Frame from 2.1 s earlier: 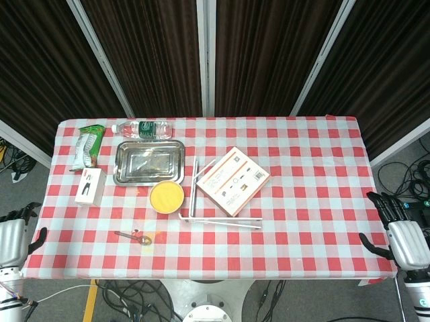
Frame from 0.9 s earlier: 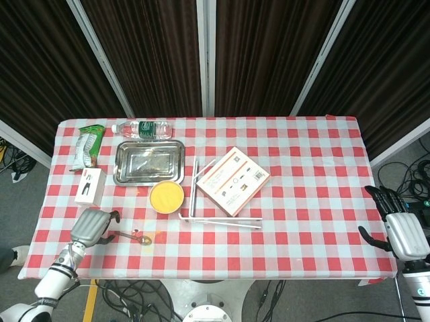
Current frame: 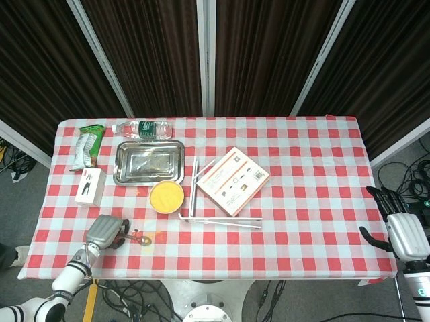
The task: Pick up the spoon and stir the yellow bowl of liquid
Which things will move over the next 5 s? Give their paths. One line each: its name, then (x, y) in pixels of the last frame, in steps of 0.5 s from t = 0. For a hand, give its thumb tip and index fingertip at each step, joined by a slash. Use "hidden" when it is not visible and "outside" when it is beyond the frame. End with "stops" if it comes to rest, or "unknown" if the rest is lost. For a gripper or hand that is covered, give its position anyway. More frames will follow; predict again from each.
metal spoon: (134, 237) (135, 224) (136, 203) (149, 192) (154, 192) (155, 193) (154, 194) (152, 194) (152, 191) (157, 191) (160, 193)
left robot hand: (123, 240)/(126, 232) (124, 224)/(126, 218) (124, 202)/(126, 196) (137, 191)/(139, 186) (142, 193)/(144, 186) (143, 195)/(145, 186) (142, 195)/(145, 187) (141, 192)/(144, 186) (143, 190)/(147, 185) (151, 190)/(154, 185) (155, 192)/(159, 187)
right robot hand: (361, 228)/(367, 188) (361, 227)/(368, 188) (361, 227)/(368, 187) (369, 226)/(377, 185) (371, 224)/(380, 184) stops

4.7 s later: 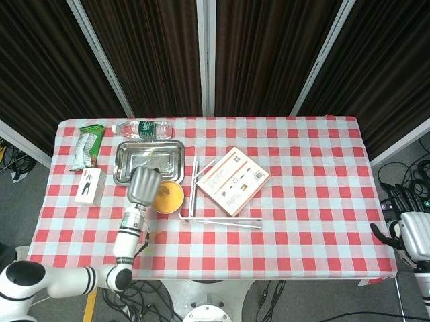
metal spoon: (157, 188) (162, 196) (161, 196) (159, 195) (159, 193) (159, 193) (162, 196) (160, 193) (157, 189) hidden hidden
left robot hand: (152, 188)/(155, 182) (157, 194)/(161, 189) (154, 193)/(158, 188) (146, 190)/(150, 185) (151, 191)/(155, 186) (154, 192)/(159, 187) (155, 194)/(160, 189) (149, 190)/(153, 184) (149, 188)/(153, 182) (155, 189)/(161, 183) (157, 191)/(163, 185)

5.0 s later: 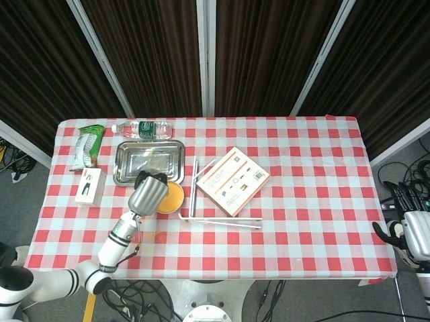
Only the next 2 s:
metal spoon: hidden hidden (155, 180) (145, 170) (137, 166)
left robot hand: (157, 191)/(163, 185) (153, 187)/(158, 181) (146, 179)/(151, 174) (134, 169)/(138, 164) (126, 168)/(129, 162)

